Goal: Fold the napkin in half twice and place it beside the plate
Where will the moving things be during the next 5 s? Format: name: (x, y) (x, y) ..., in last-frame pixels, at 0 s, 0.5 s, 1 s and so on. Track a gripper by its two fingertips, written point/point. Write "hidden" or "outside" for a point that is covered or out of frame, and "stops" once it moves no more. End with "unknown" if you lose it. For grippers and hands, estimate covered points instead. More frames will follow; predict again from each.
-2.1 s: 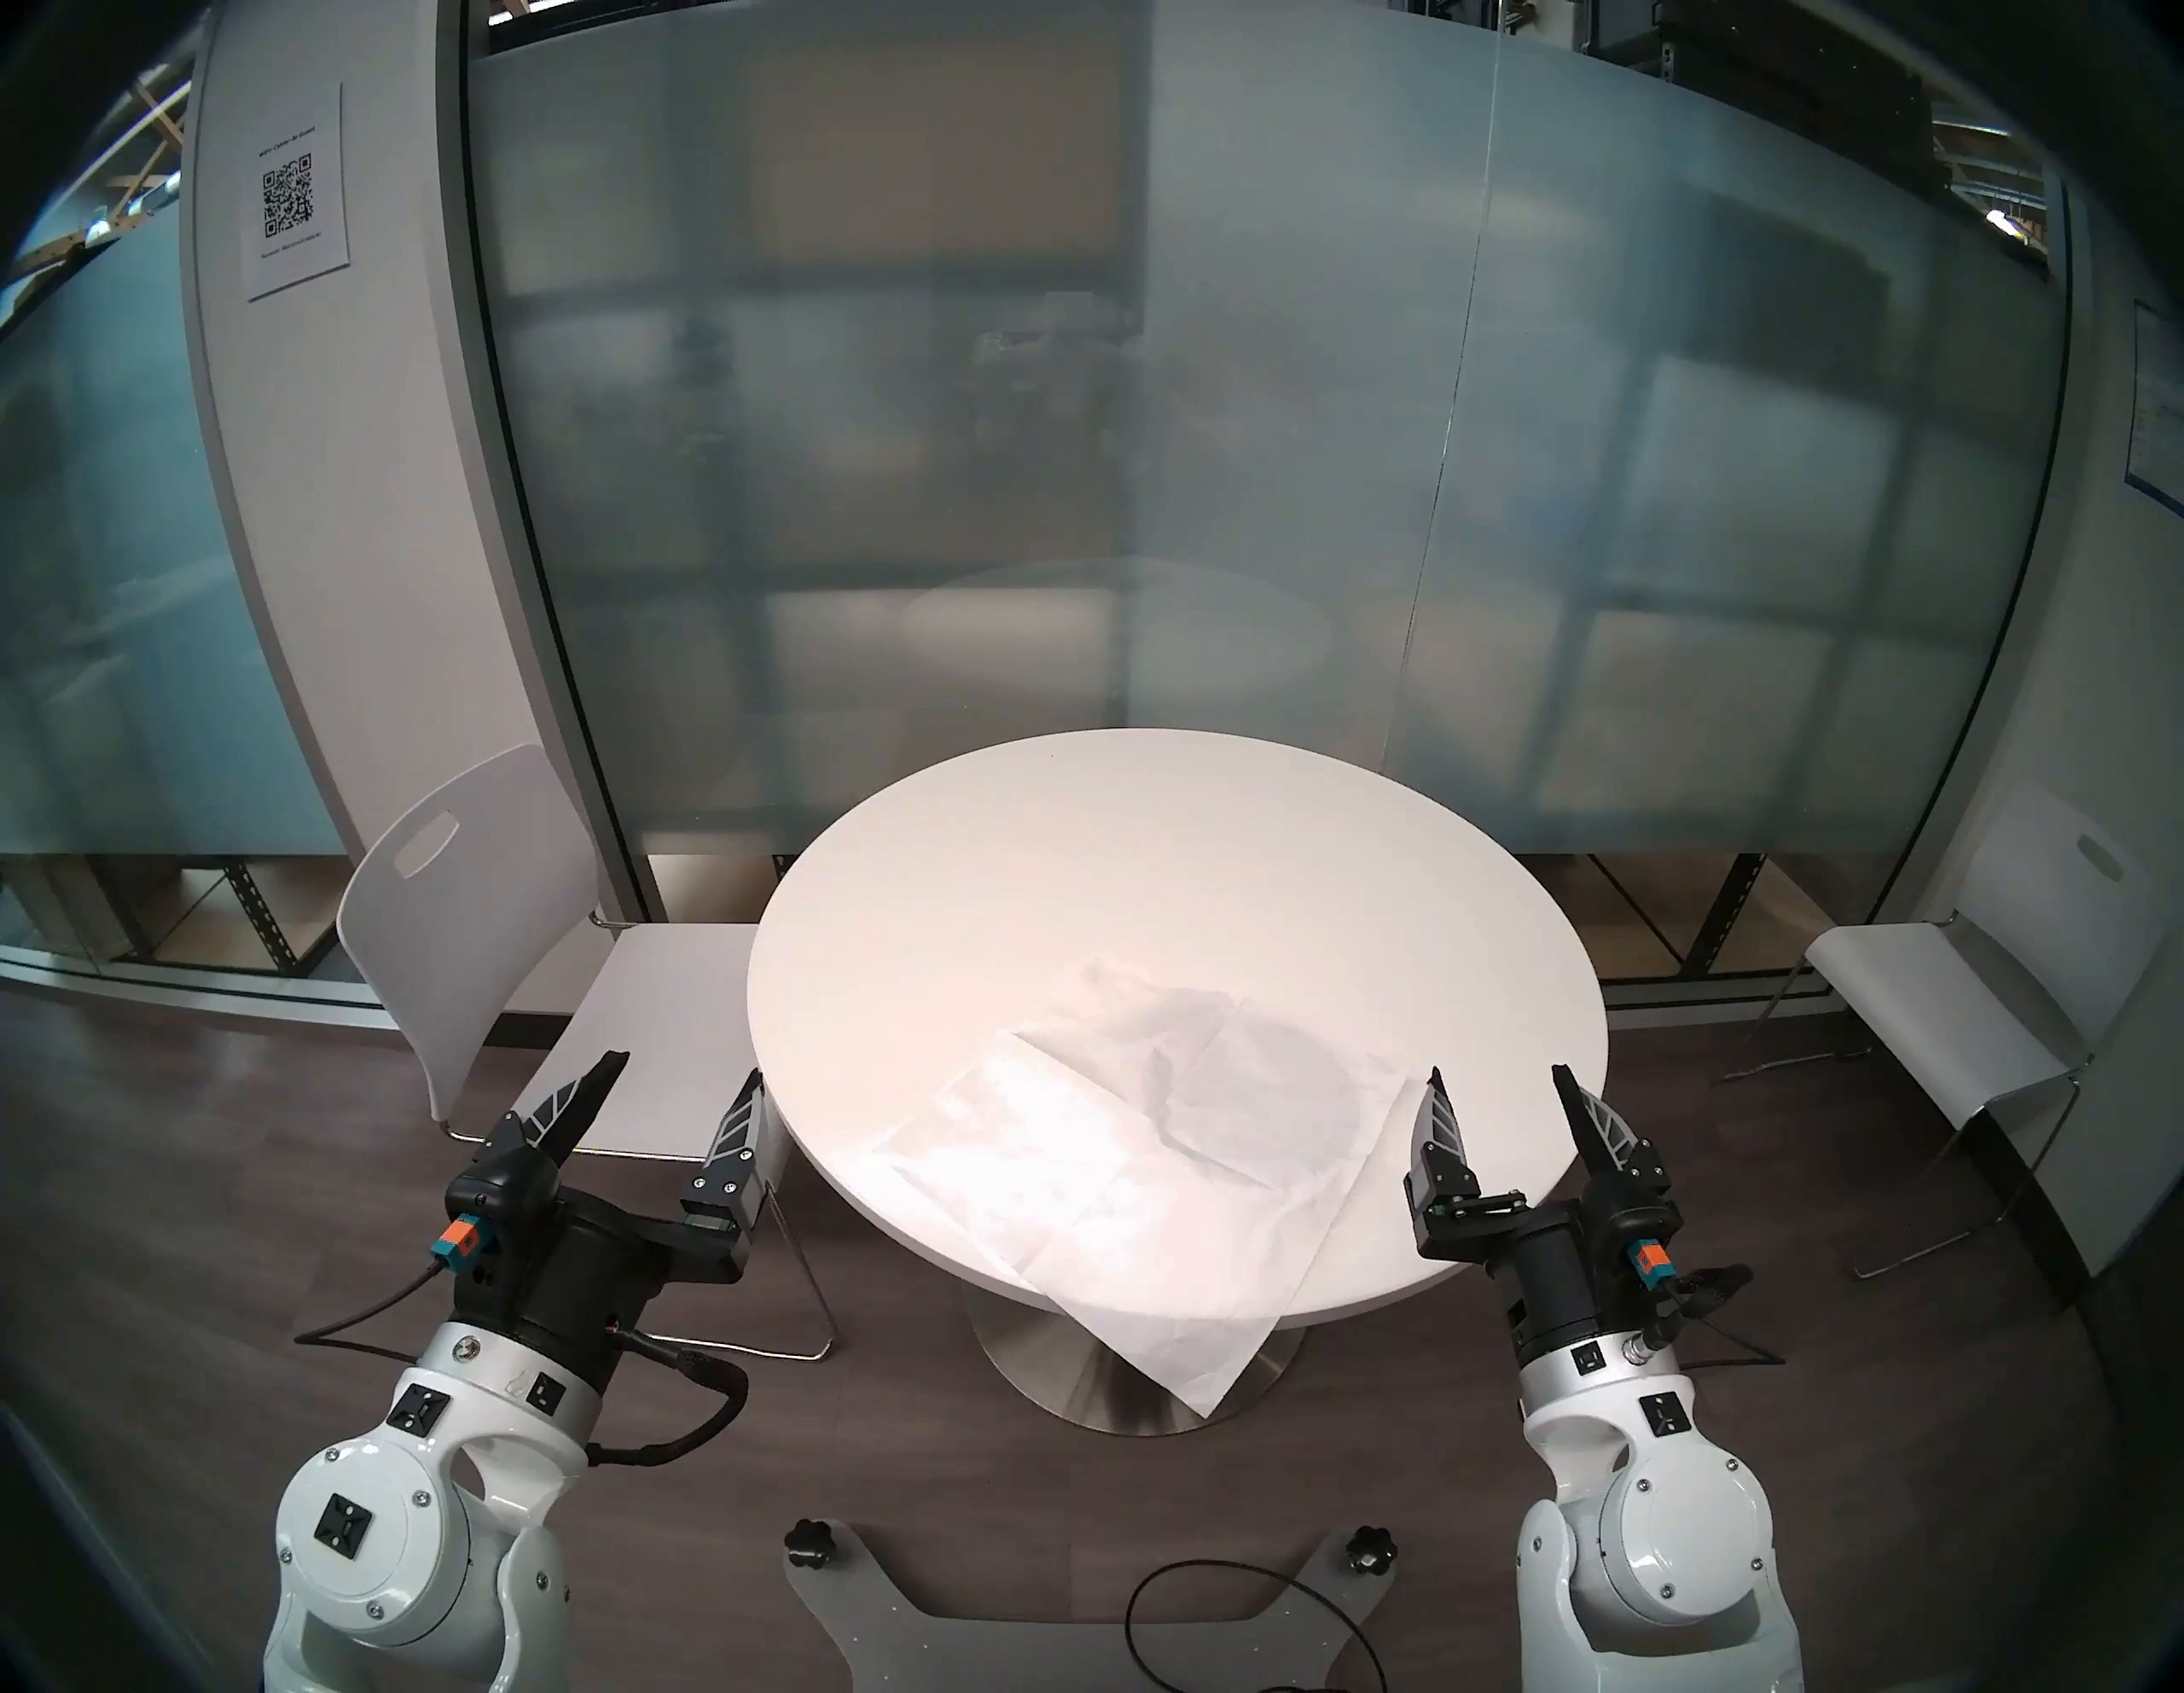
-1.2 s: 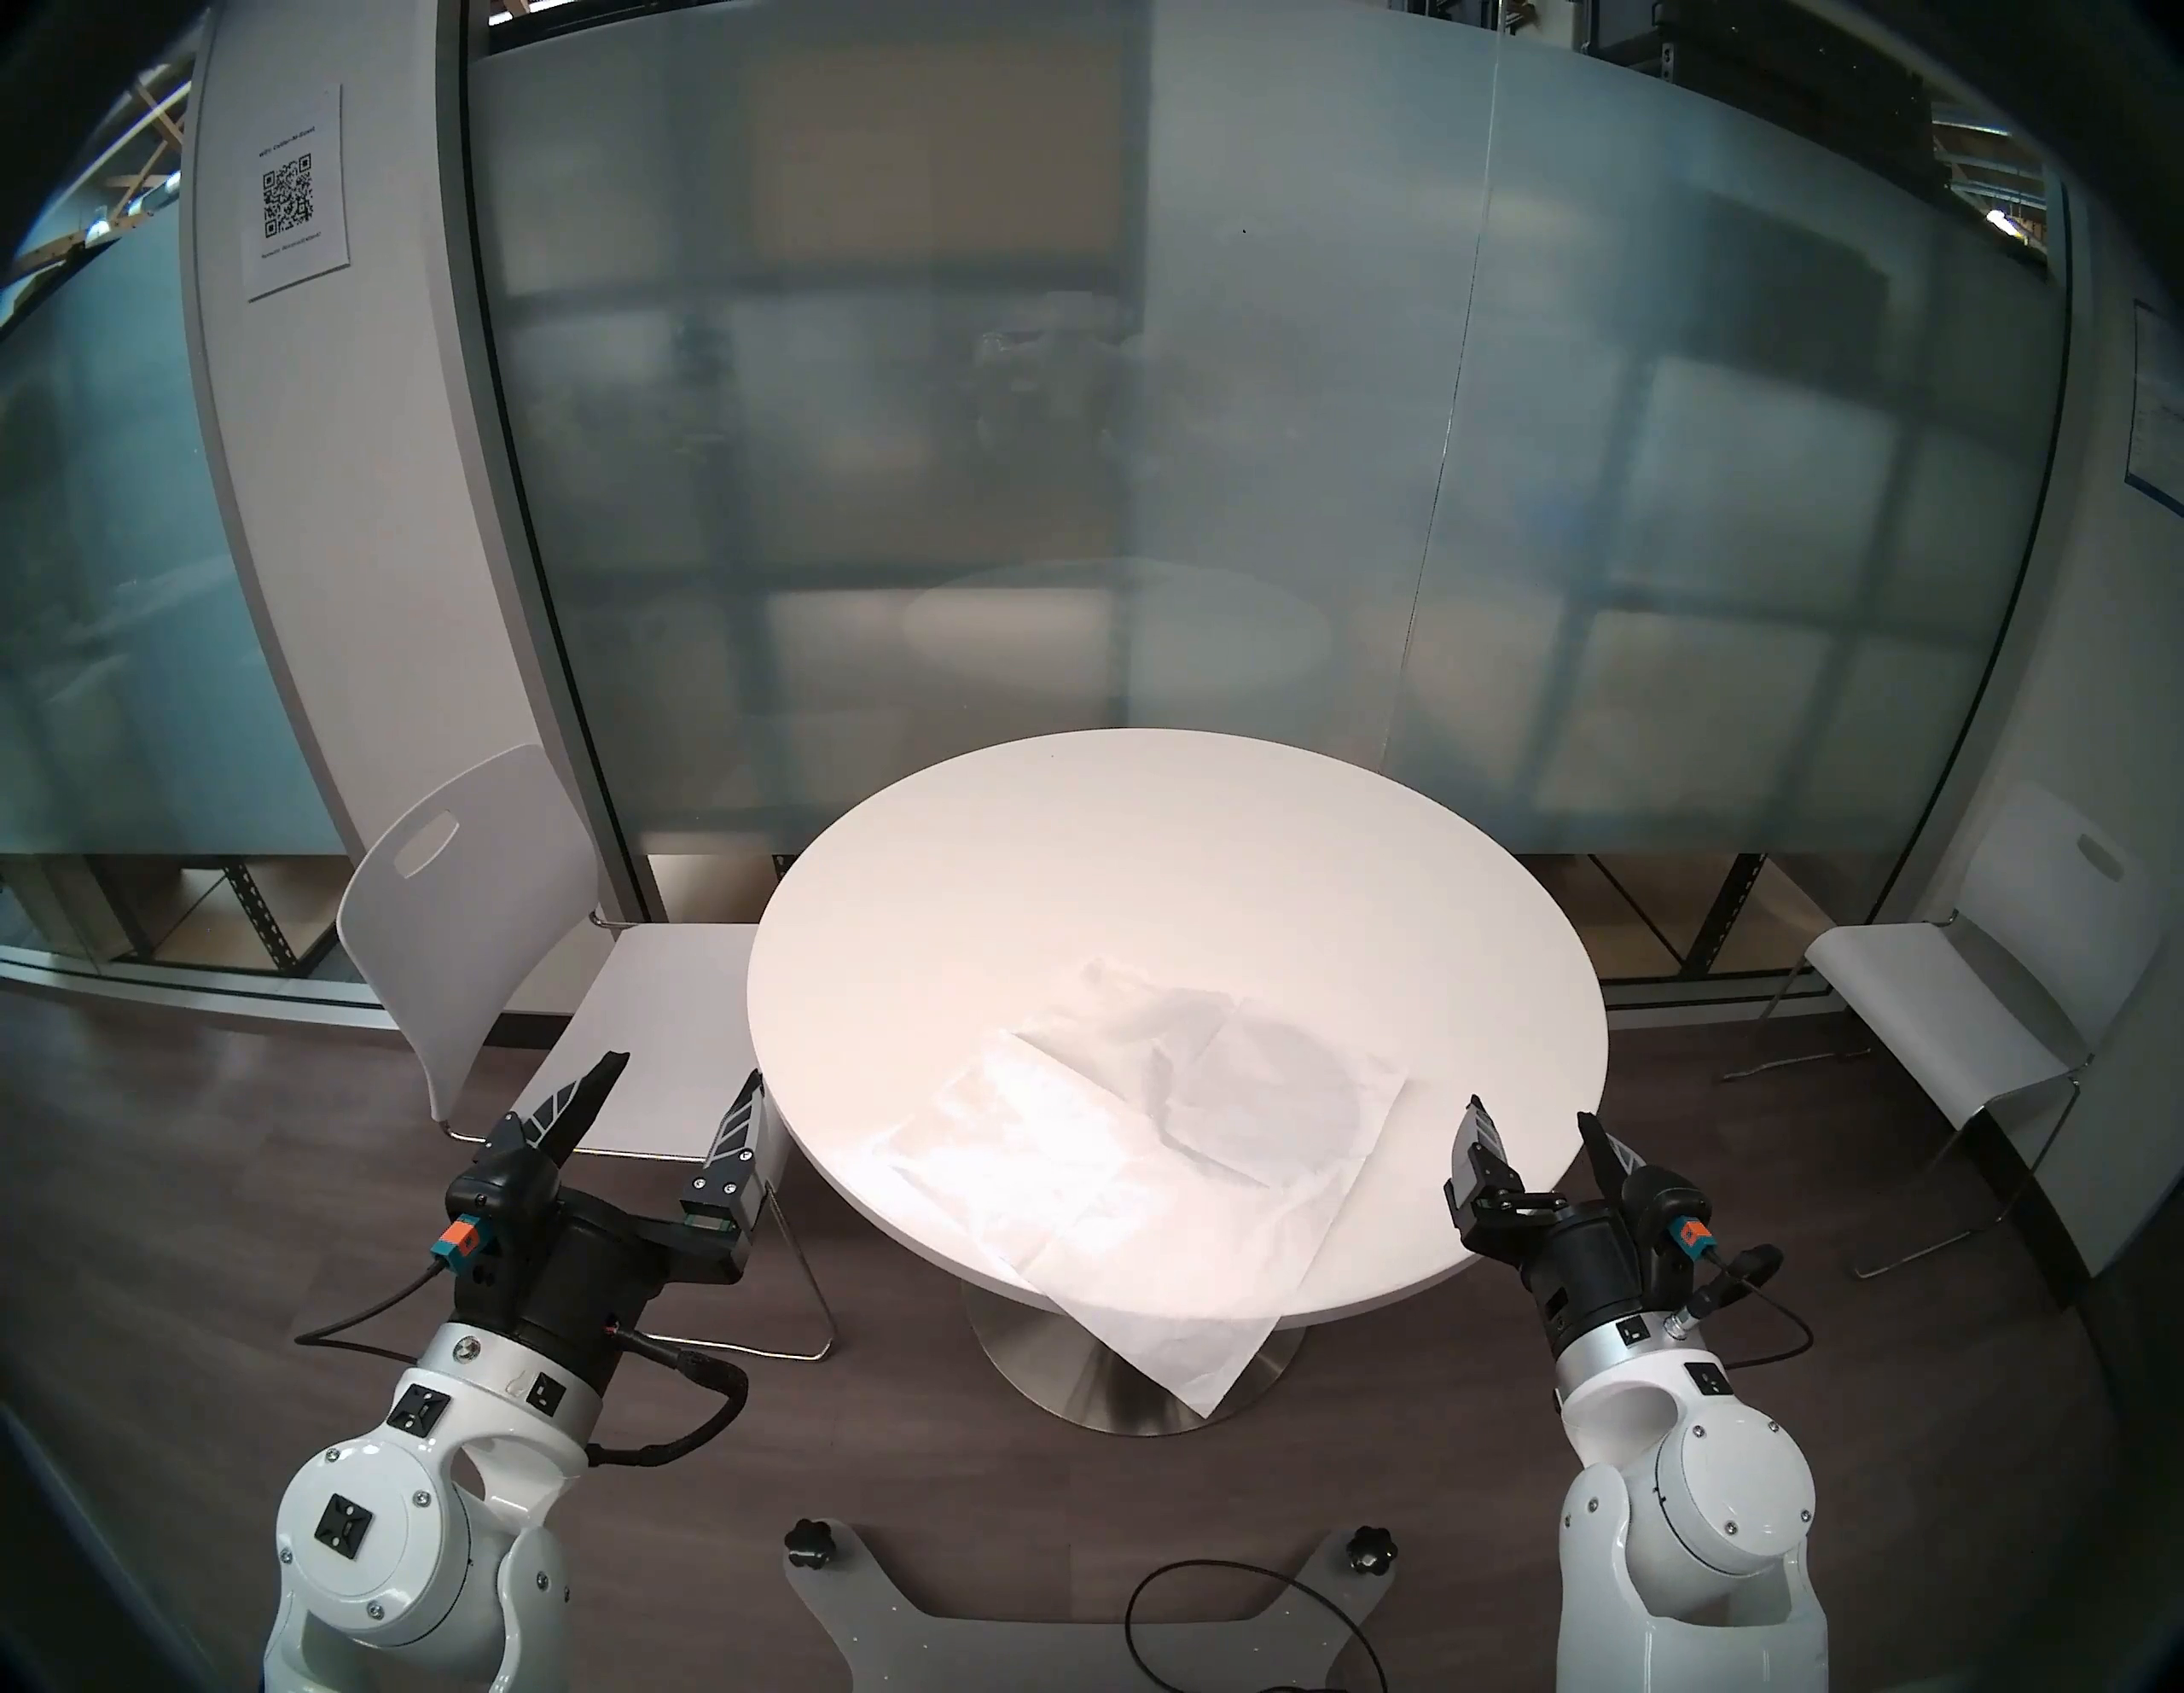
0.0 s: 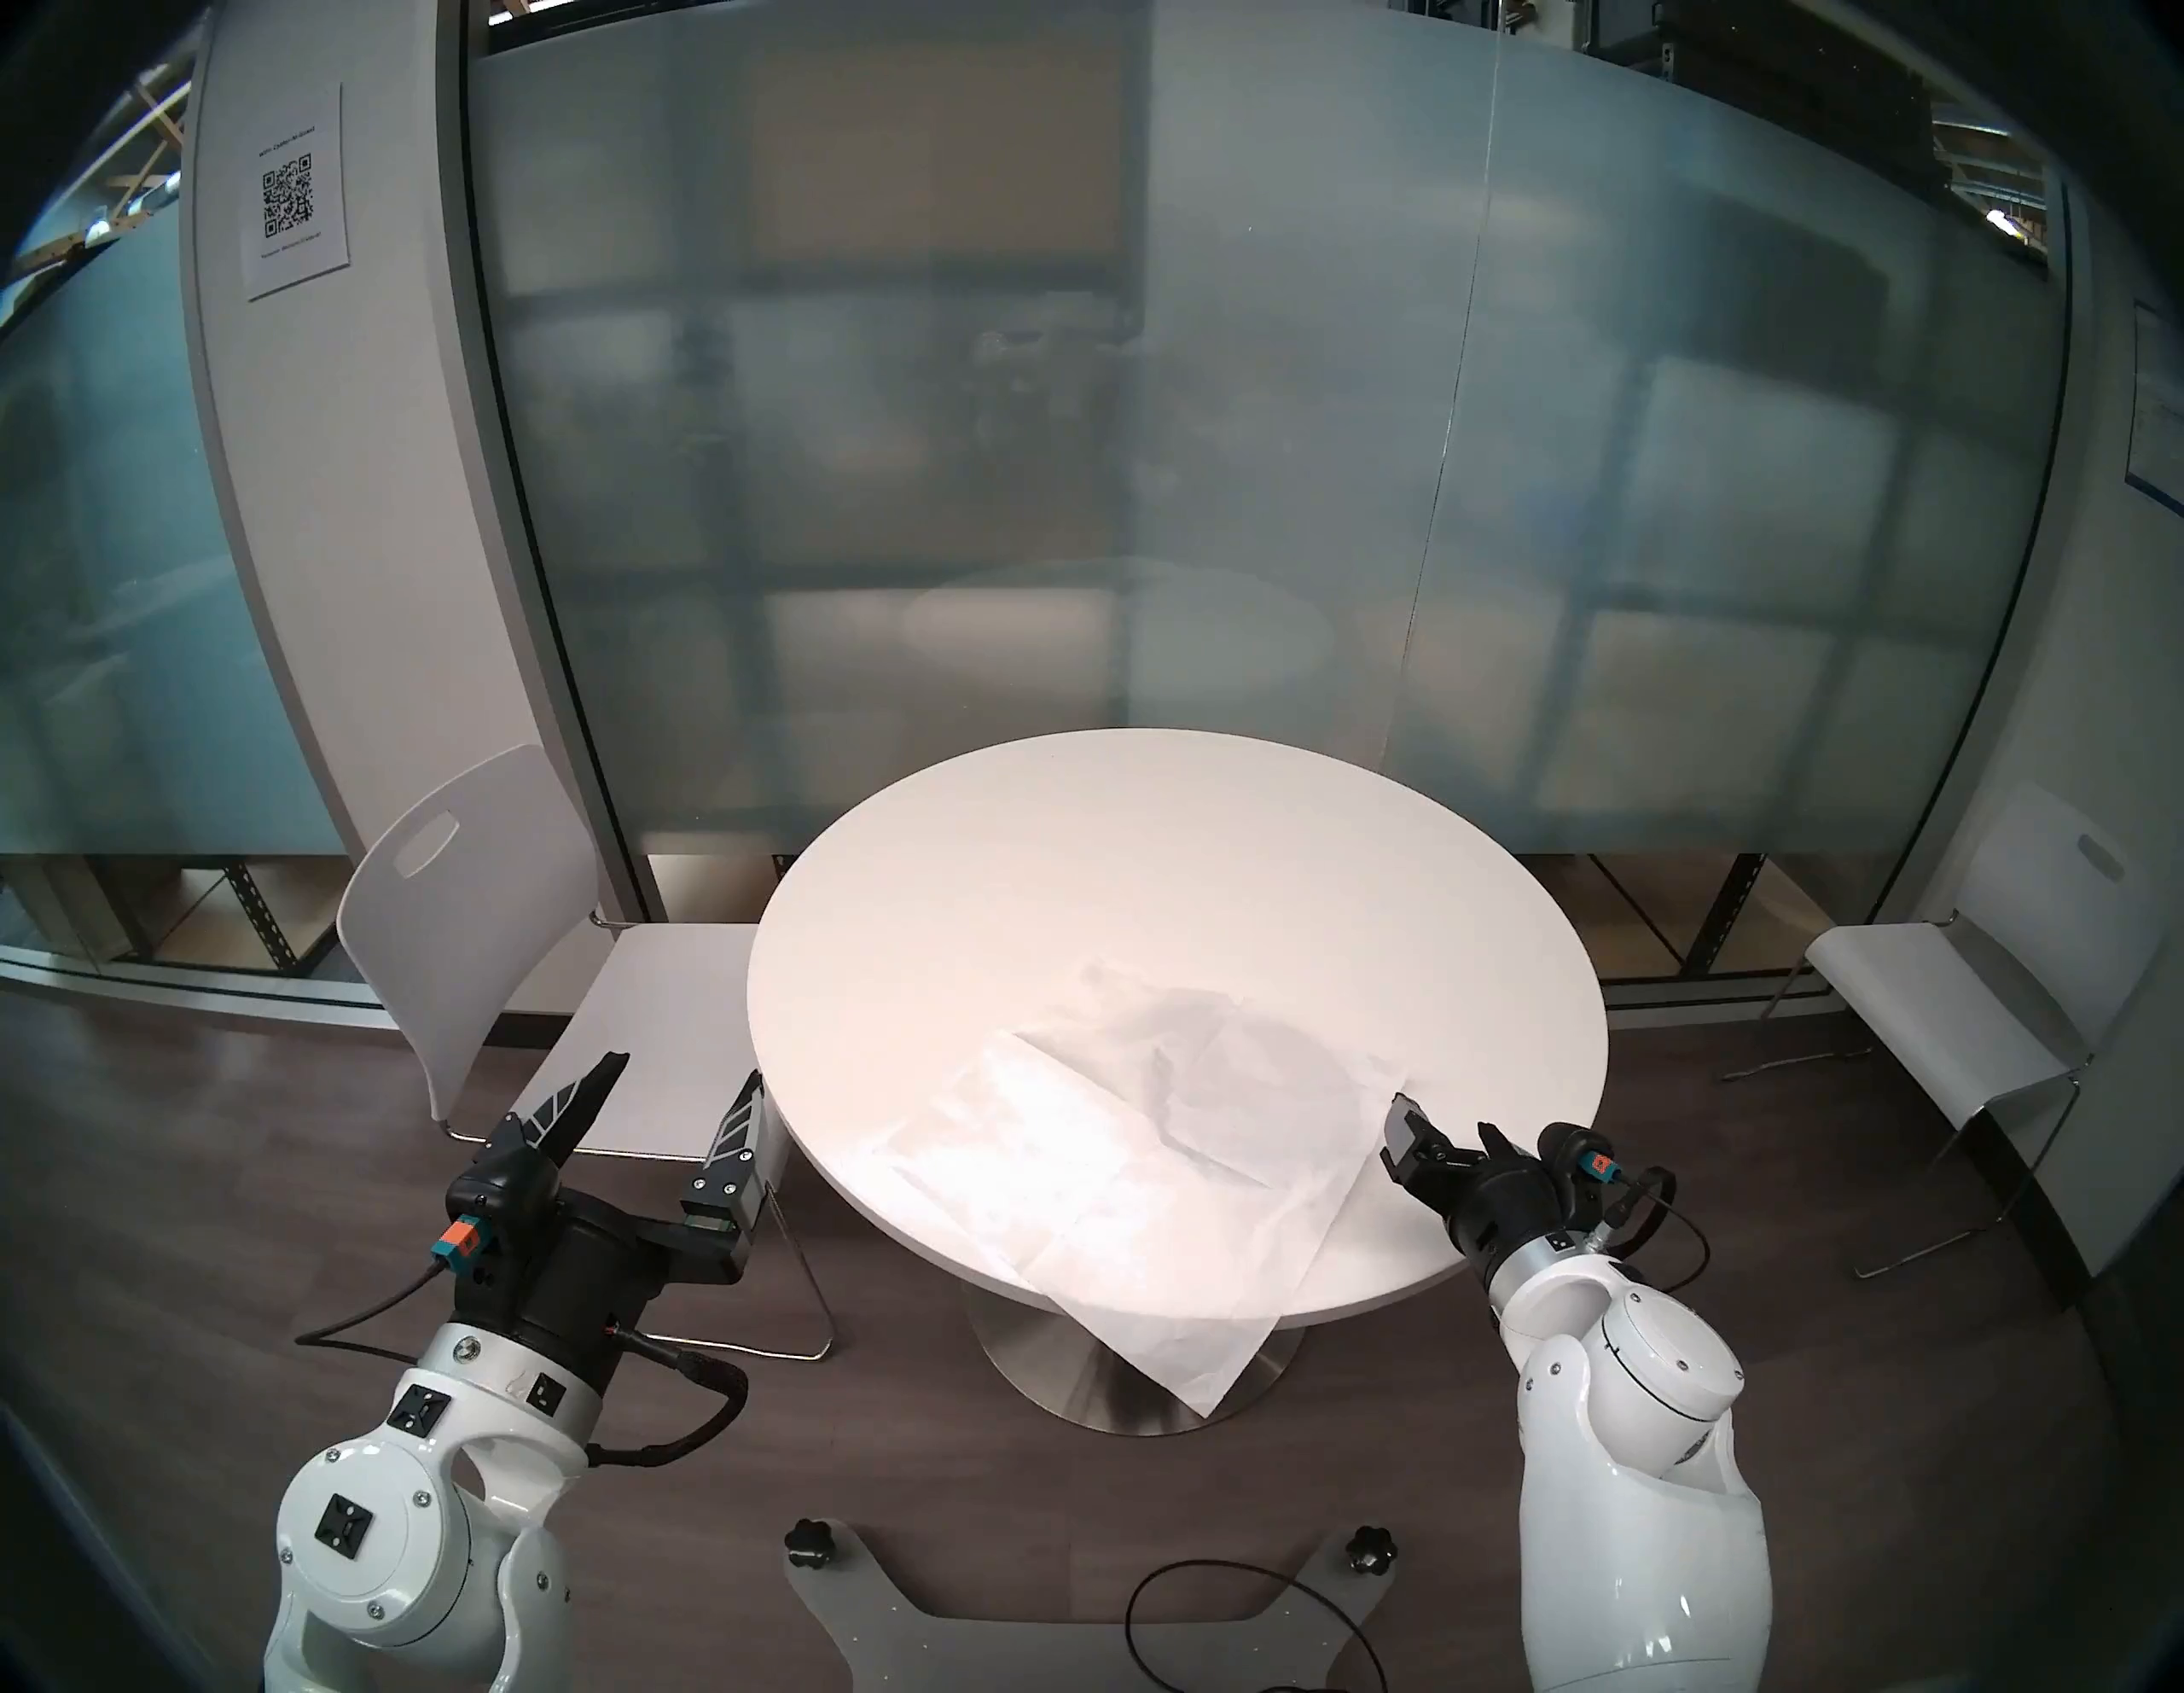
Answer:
robot's right gripper: (1473, 1130)/(1393, 1099) (1442, 1113)/(1366, 1080) (1420, 1109)/(1350, 1076) (1396, 1114)/(1339, 1084) (1372, 1111)/(1329, 1087) (1354, 1101)/(1325, 1086) (1356, 1090)/(1329, 1076) (1355, 1092)/(1332, 1081) (1347, 1079)/(1332, 1072) (1337, 1060)/(1324, 1055) (1332, 1043)/(1325, 1039)

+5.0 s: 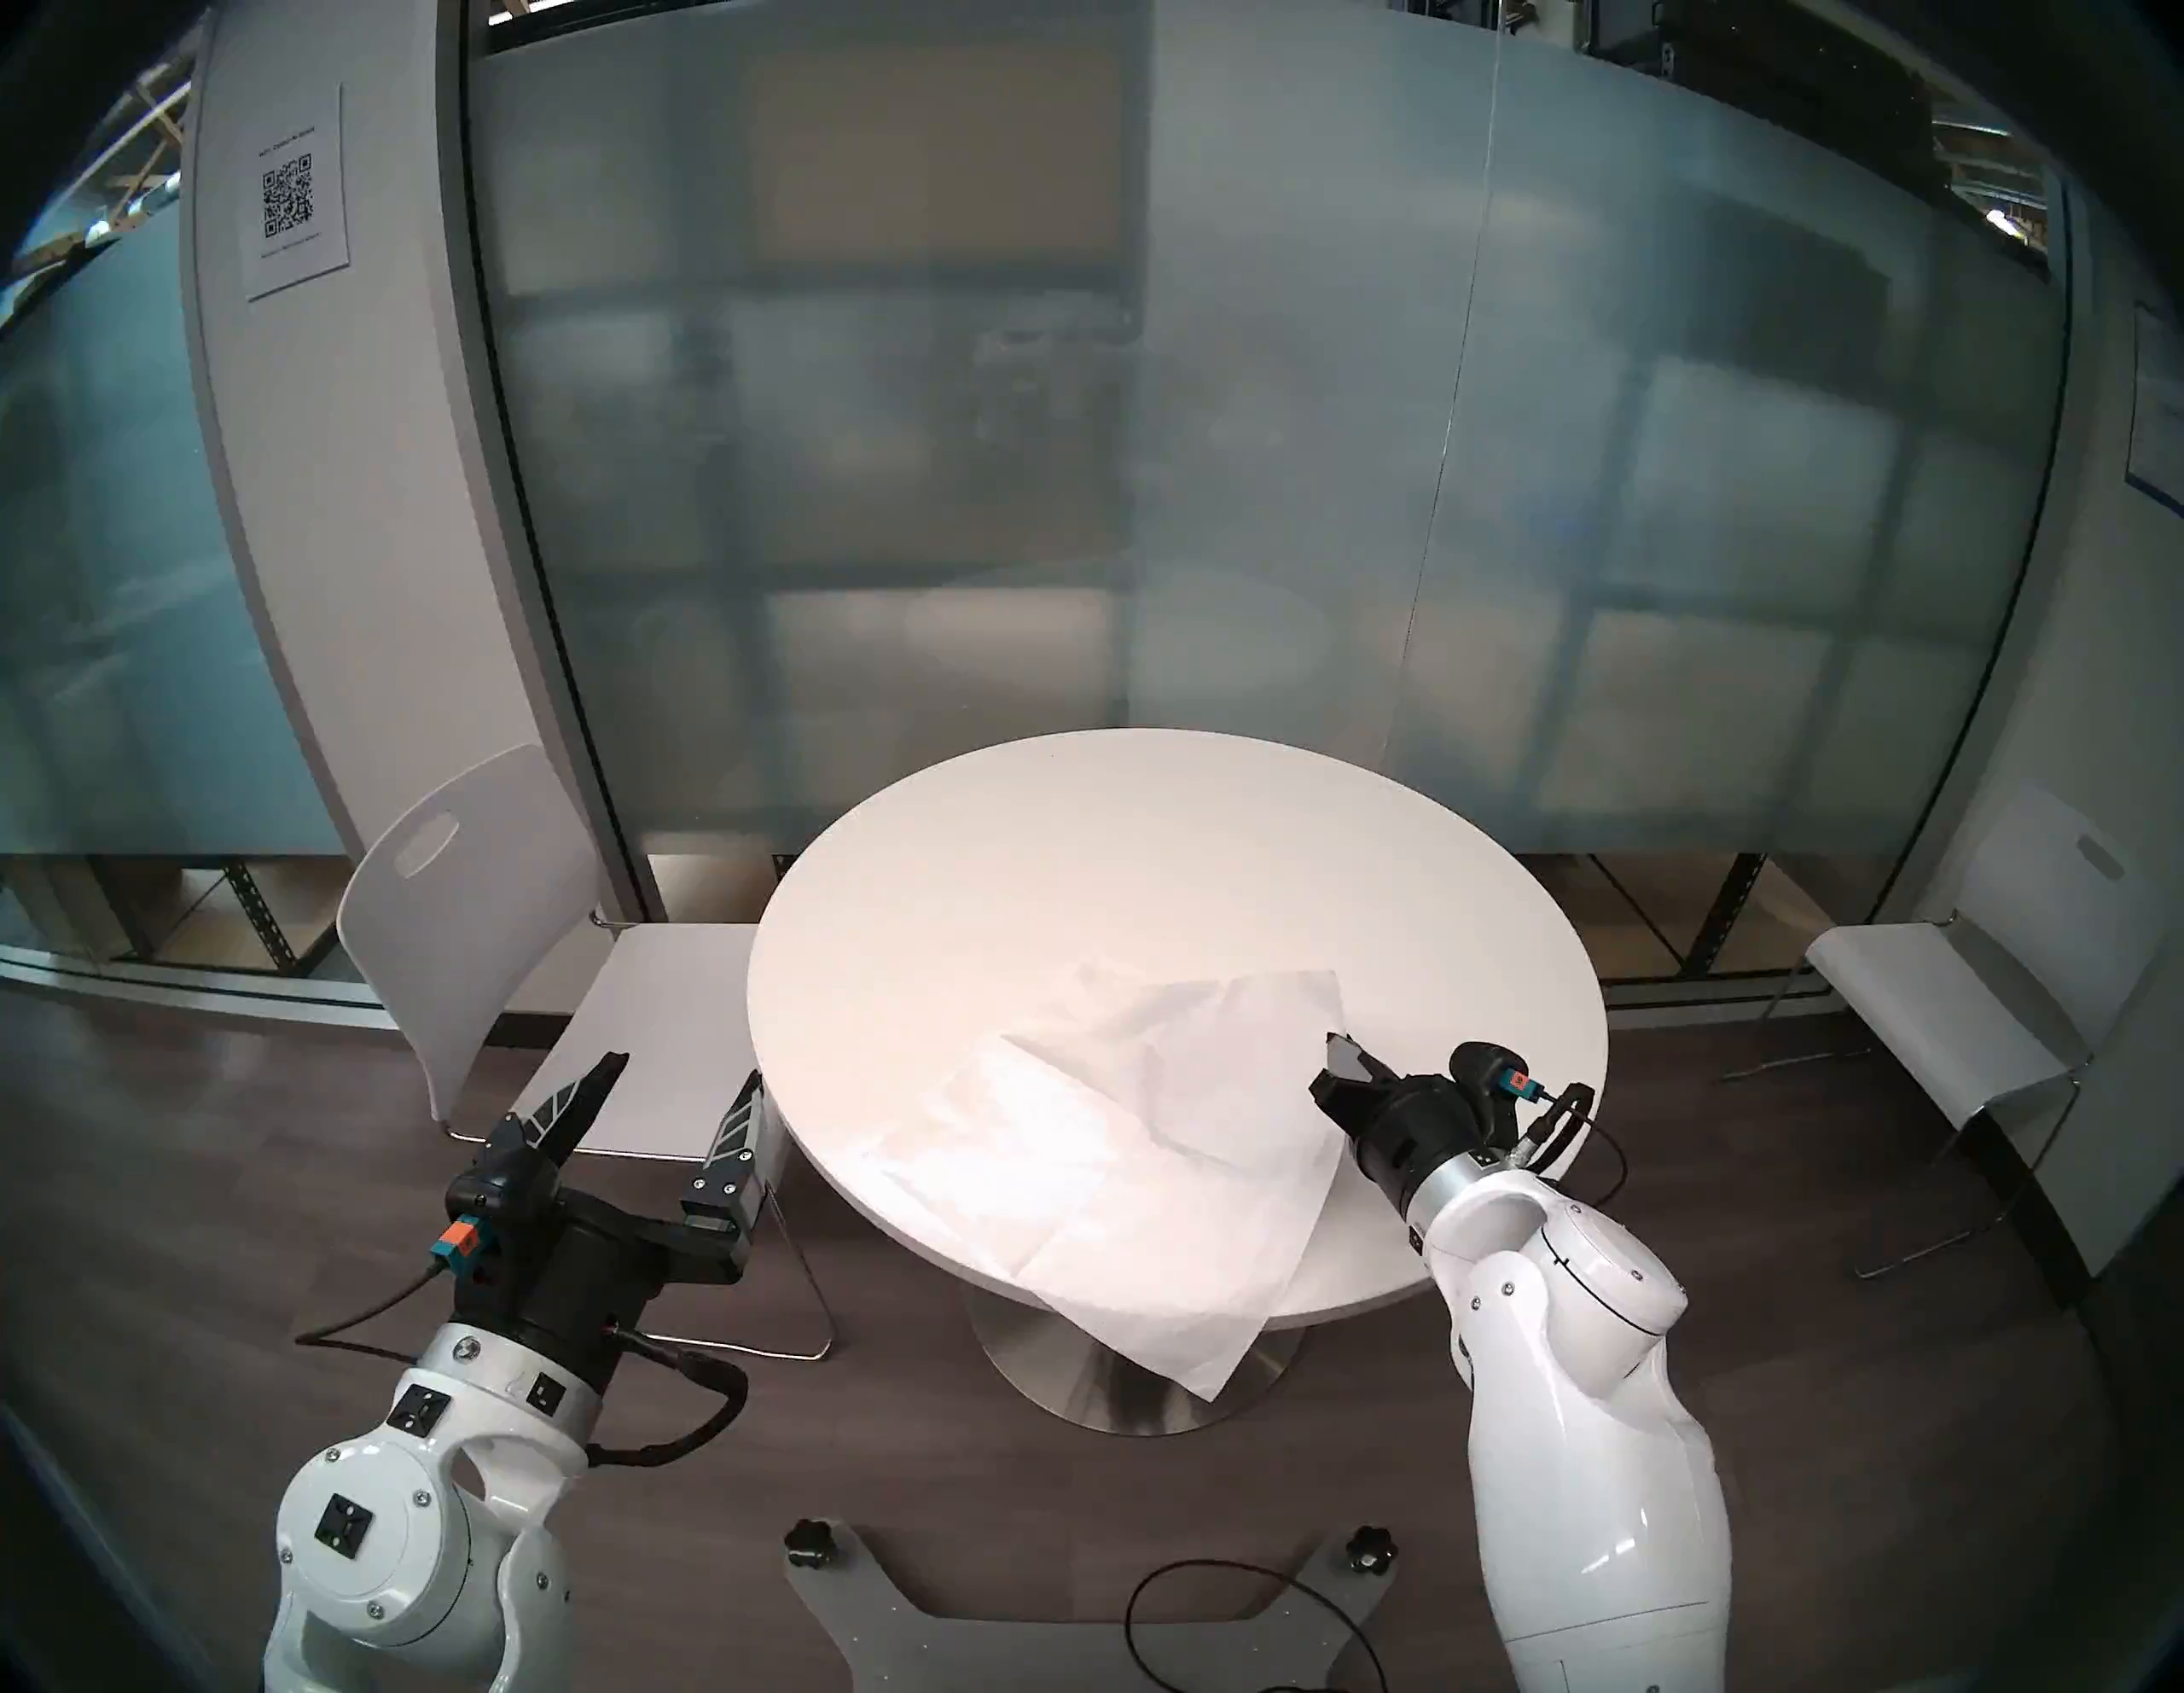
robot's left gripper: (625, 1058)/(754, 1072) (649, 1047)/(777, 1060) (739, 1036)/(857, 1049) (801, 1047)/(901, 1060) (887, 1090)/(906, 1094) (928, 1142)/(944, 1147) (943, 1138)/(957, 1143) (966, 1146)/(974, 1150) (952, 1167)/(957, 1170) (951, 1171)/(955, 1174) (953, 1229)/(956, 1232)
robot's right gripper: (1332, 1043)/(1325, 1039) (1340, 1039)/(1333, 1035) (1356, 1044)/(1348, 1040) (1360, 1038)/(1352, 1033) (1361, 1031)/(1354, 1027) (1361, 1036)/(1353, 1032) (1351, 1042)/(1343, 1038) (1349, 1045)/(1341, 1041) (1346, 1046)/(1338, 1041) (1333, 1029)/(1325, 1024) (1301, 1001)/(1293, 997)

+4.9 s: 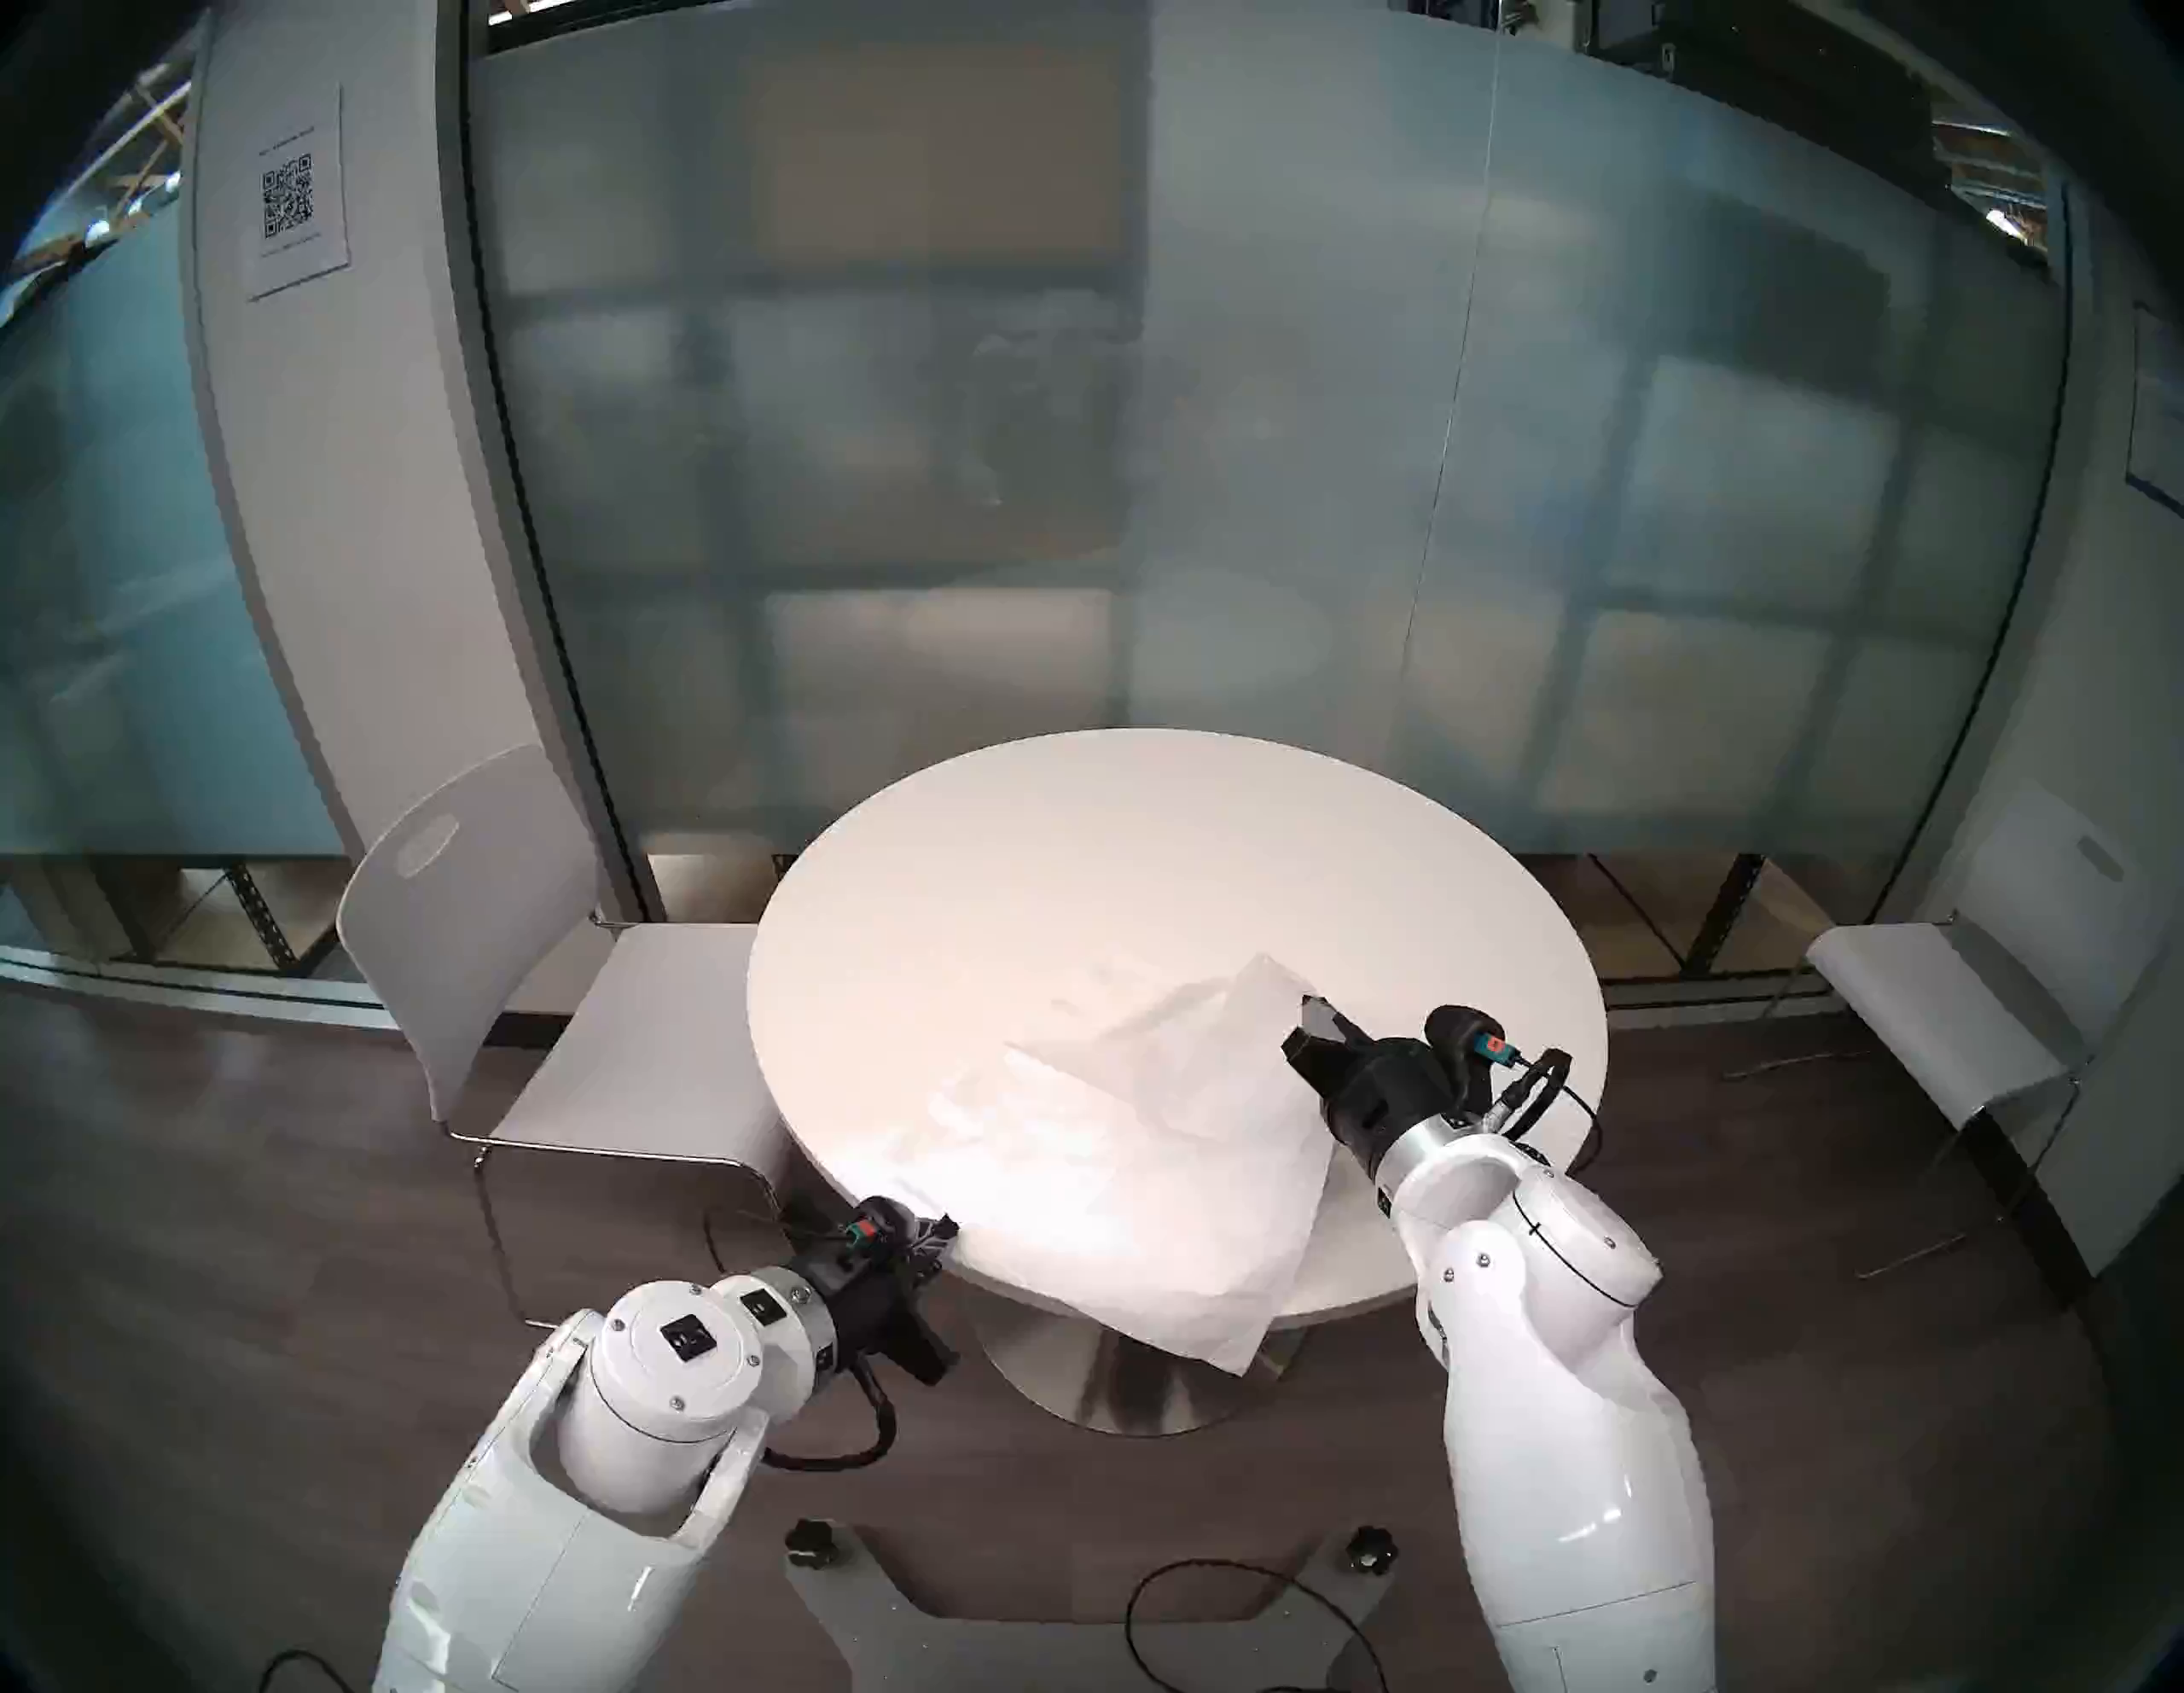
white napkin: (1126, 1137) (1118, 1137) (1118, 1132) (1109, 1129) (1092, 1127) (1077, 1122) (1061, 1116) (1050, 1115) stops
robot's left gripper: (953, 1223)/(956, 1225) (953, 1218)/(955, 1220) (967, 1192)/(970, 1195) (996, 1211)/(998, 1214) (990, 1223)/(992, 1226) (982, 1230)/(984, 1233) (980, 1230)/(983, 1233) (980, 1225)/(982, 1228) stops
robot's right gripper: (1309, 1006)/(1301, 1002) (1289, 995)/(1281, 991) (1282, 986)/(1276, 982) (1274, 970)/(1268, 967) (1233, 969)/(1229, 966) (1161, 929)/(1156, 927) (1092, 941)/(1089, 939) (1026, 932)/(1022, 931) (991, 957)/(987, 955) (960, 929)/(956, 928) (996, 931)/(918, 907)

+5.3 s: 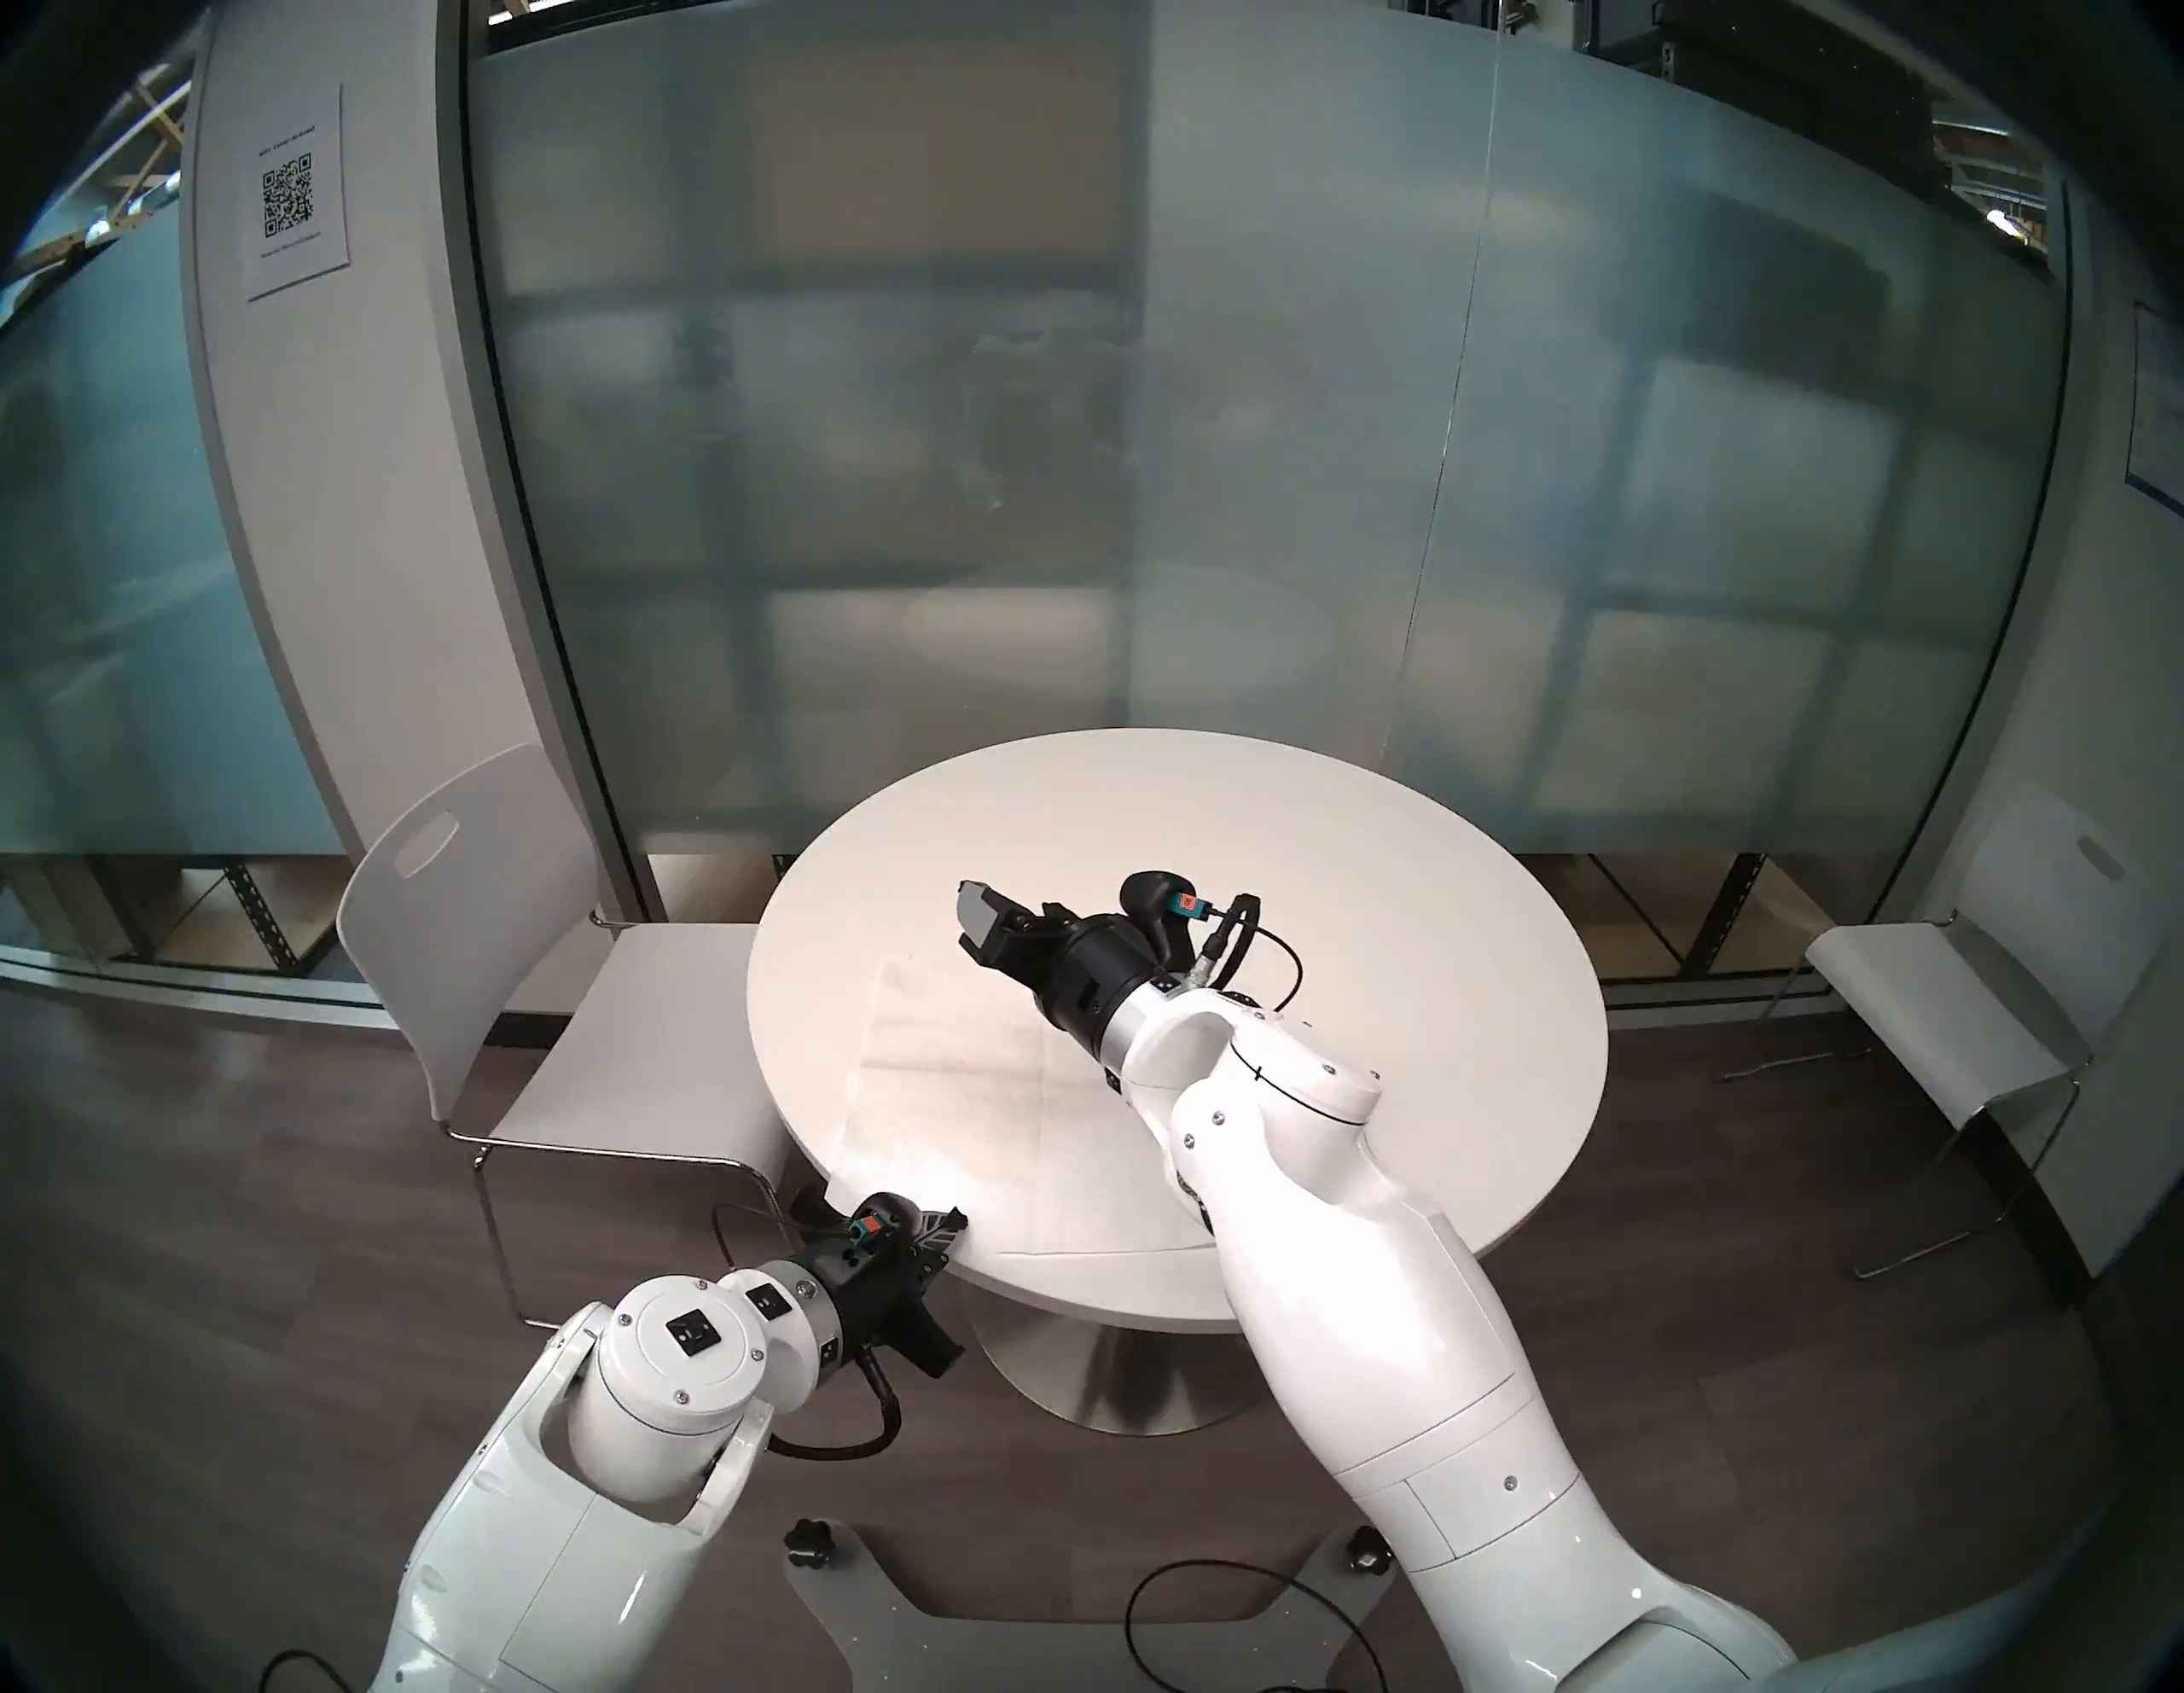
robot's left gripper: (963, 1216)/(965, 1219) (970, 1217)/(972, 1220) (974, 1225)/(977, 1228) (969, 1236)/(971, 1238) (975, 1251)/(978, 1254) stops
robot's right gripper: (1038, 912)/(958, 889) (1213, 943)/(1135, 920) (1310, 1023)/(1227, 998) (1336, 1069)/(1245, 1052) (1339, 1138)/(1255, 1107) (1347, 1222)/(1264, 1183) (1354, 1252)/(1279, 1208) (1327, 1243)/(1249, 1209) (1309, 1234)/(1234, 1202) (1275, 1214)/(1200, 1186) (1255, 1210)/(1198, 1190)

